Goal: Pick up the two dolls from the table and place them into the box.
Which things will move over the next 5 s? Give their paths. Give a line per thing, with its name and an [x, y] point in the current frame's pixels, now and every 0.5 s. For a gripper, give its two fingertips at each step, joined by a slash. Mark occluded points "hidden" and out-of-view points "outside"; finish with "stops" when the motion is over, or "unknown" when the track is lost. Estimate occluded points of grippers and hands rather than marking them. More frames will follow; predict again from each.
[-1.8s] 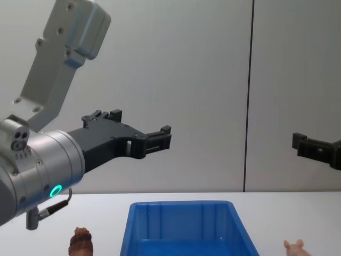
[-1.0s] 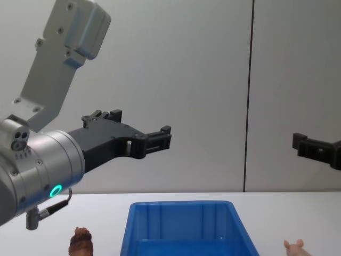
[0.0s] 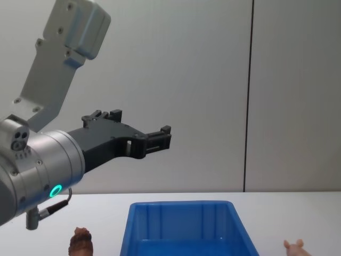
right gripper: outside outside outside outside outside outside [320, 205]/[335, 193] [296, 211]/[312, 197] [256, 220]/[275, 204] [216, 230]/[238, 211] [225, 233]/[255, 209]

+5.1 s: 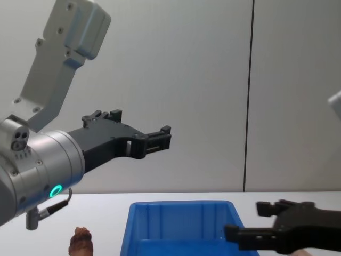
pink toy pig: [298, 251] hidden hidden [299, 251] [303, 249] [305, 240] [291, 210] [251, 195] [207, 245] [198, 254] [198, 254]
right gripper: [228, 233]/[260, 209] [275, 243]/[309, 223] outside outside outside [307, 253]/[326, 246] [292, 232]/[311, 224] [255, 208]/[275, 199] [217, 213]/[243, 198] [225, 213]/[256, 196] [251, 212]/[282, 196]

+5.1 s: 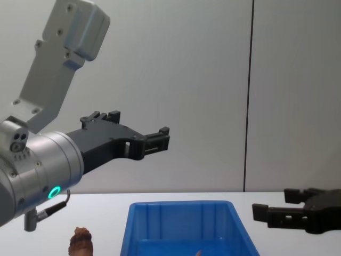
brown toy lion: [81, 246] [81, 246] [81, 246] [81, 246] [81, 246] [81, 246] [85, 245] [90, 239] [98, 202] [131, 162] [188, 213]
left gripper: [116, 115]/[165, 132] [86, 134]/[138, 151] [51, 177]/[106, 193] [36, 220]/[92, 235] [40, 238]/[94, 245] [44, 255]/[96, 255] [62, 255]/[93, 255] [72, 249]/[94, 253] [79, 211]/[99, 219] [113, 171]/[133, 180] [136, 163]/[168, 177]
right gripper: [256, 212]/[288, 196] [264, 212]/[295, 195] [266, 212]/[298, 195] stops

